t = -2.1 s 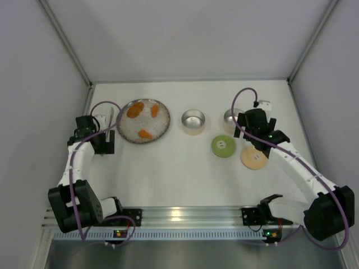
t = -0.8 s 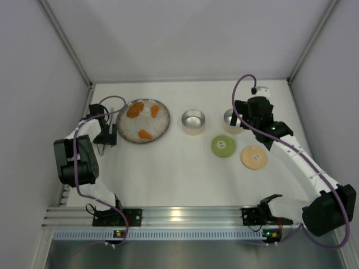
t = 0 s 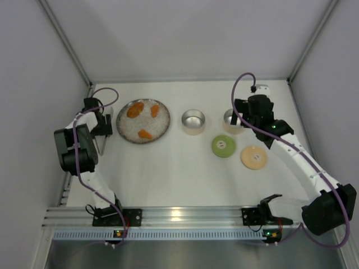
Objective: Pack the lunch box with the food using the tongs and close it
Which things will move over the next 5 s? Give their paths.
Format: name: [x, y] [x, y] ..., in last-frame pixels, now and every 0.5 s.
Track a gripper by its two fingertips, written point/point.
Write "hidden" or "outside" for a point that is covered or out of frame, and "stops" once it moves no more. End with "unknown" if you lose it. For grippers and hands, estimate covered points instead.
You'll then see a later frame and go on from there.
metal tongs: [102, 131] [102, 131] [100, 131] [99, 130] [97, 122] [95, 116] [109, 104] [140, 102] [142, 106] [141, 111] [144, 113]
robot's left gripper: [94, 138]/[108, 136] [96, 140]/[108, 137] [97, 141]/[105, 139] [94, 137]/[102, 136] [93, 130]/[101, 128] [90, 123]/[98, 122] [99, 109]/[106, 109] [134, 106]/[141, 108] [133, 109]/[140, 112] [133, 115]/[141, 118] [135, 116]/[143, 119]

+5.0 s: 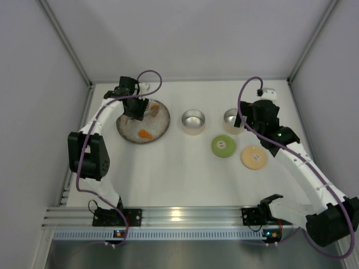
metal tongs: [144, 113] [145, 111] [152, 106] [165, 104] [176, 112] [180, 118] [180, 119] [180, 116] [170, 110] [145, 119] [128, 126]
small orange fried drumstick: [154, 110] [155, 110] [165, 105] [181, 102] [191, 112] [194, 119] [196, 121] stops
robot's left gripper: [135, 116]/[143, 119] [137, 117]/[143, 119] [141, 112]/[147, 114] [167, 108]/[172, 112] [173, 114]/[177, 118] [171, 120]/[175, 124] [171, 119]/[176, 125] [172, 117]/[177, 122] [163, 111]/[169, 116] [130, 124]/[136, 128] [118, 124]/[124, 132]
robot's right gripper: [239, 117]/[260, 120] [240, 117]/[262, 120] [240, 117]/[262, 120] [240, 117]/[262, 121] [241, 121]/[263, 125] [243, 122]/[265, 126] [243, 122]/[265, 126] [243, 122]/[265, 126] [243, 122]/[264, 126] [240, 123]/[262, 126] [239, 127]/[260, 130]

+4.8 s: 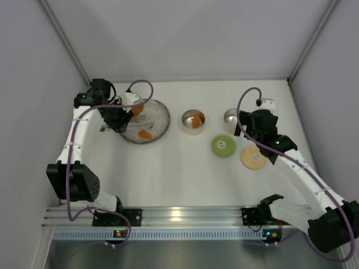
metal tongs: [128, 125] [126, 127] [124, 129] [124, 131] [127, 128] [137, 114] [161, 111] [173, 114] [174, 115] [156, 111] [124, 107]
small orange fried wing: [145, 134] [145, 134] [145, 134] [146, 135] [150, 130] [160, 111] [183, 108] [194, 113] [191, 117] stops
robot's left gripper: [120, 125]/[125, 131] [117, 124]/[122, 132] [116, 126]/[120, 134] [117, 129]/[120, 134] [119, 130]/[122, 134] [123, 118]/[127, 121] [159, 112]/[163, 116] [167, 116]/[170, 120] [166, 116]/[171, 121] [162, 105]/[169, 110] [108, 103]/[118, 106]

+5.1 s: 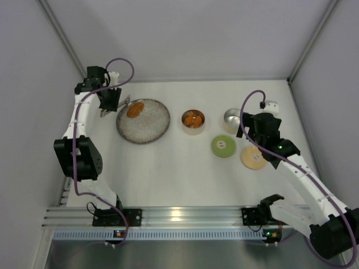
metal tongs: [117, 105] [122, 109] [126, 111] [125, 110] [149, 99] [181, 103] [202, 111] [217, 117] [216, 119] [216, 120] [218, 121]
large orange fried cutlet: [135, 110] [135, 110] [135, 109] [137, 105] [166, 92] [200, 98] [222, 107] [238, 113] [237, 116] [237, 119] [239, 119]
robot's left gripper: [106, 108]/[116, 110] [114, 111]/[124, 115] [117, 115]/[125, 118] [121, 119]/[121, 120] [146, 104]/[148, 106] [184, 113]/[185, 115] [205, 114]/[206, 116] [210, 119]/[212, 121] [211, 124]/[212, 126] [207, 124]/[208, 126] [208, 122]/[209, 127]
robot's right gripper: [241, 128]/[263, 131] [241, 128]/[263, 131] [241, 128]/[263, 132] [241, 128]/[263, 132] [244, 127]/[265, 132] [259, 119]/[271, 126] [259, 115]/[272, 122] [260, 124]/[274, 132] [260, 125]/[274, 133] [260, 126]/[274, 134] [258, 127]/[272, 135]

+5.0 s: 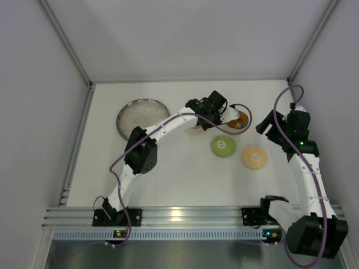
metal tongs: [218, 121] [218, 121] [214, 118] [213, 112] [196, 91] [168, 91] [140, 108] [113, 125] [107, 129] stops
robot's left gripper: [208, 122]/[209, 127] [208, 120]/[210, 130] [208, 116]/[211, 123] [209, 114]/[213, 120] [194, 94]/[199, 99] [127, 84]/[134, 86] [93, 122]/[100, 121] [101, 135]/[111, 134] [101, 138]/[115, 137] [95, 118]/[110, 116] [122, 102]/[135, 104]
robot's right gripper: [258, 127]/[272, 135] [257, 127]/[271, 135] [256, 127]/[270, 135] [256, 127]/[270, 135] [255, 128]/[269, 137] [250, 125]/[264, 131] [236, 122]/[250, 126] [236, 122]/[251, 126] [237, 128]/[250, 133] [242, 137]/[245, 138] [235, 147]/[240, 149]

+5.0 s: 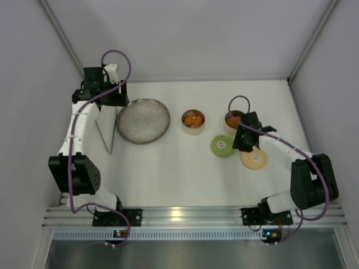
round green lid: [223, 146] [222, 146] [218, 146] [214, 154] [213, 160] [212, 160] [211, 161] [208, 162] [205, 168] stops
robot's left gripper: [114, 101]/[128, 101] [127, 106]/[140, 109] [131, 108]/[144, 112] [167, 125]/[176, 133] [194, 153]/[202, 159] [198, 152]/[204, 156] [201, 156]/[202, 156] [199, 154]/[199, 154] [196, 152]/[196, 152] [198, 156]/[200, 159] [201, 157]/[202, 160]
robot's right gripper: [234, 147]/[240, 149] [233, 144]/[237, 146] [231, 145]/[231, 145] [225, 152]/[226, 152] [225, 159]/[225, 159] [225, 159]/[225, 159] [225, 159]/[225, 159] [223, 157]/[223, 157] [219, 149]/[220, 150] [220, 158]/[221, 159] [237, 150]/[239, 151]

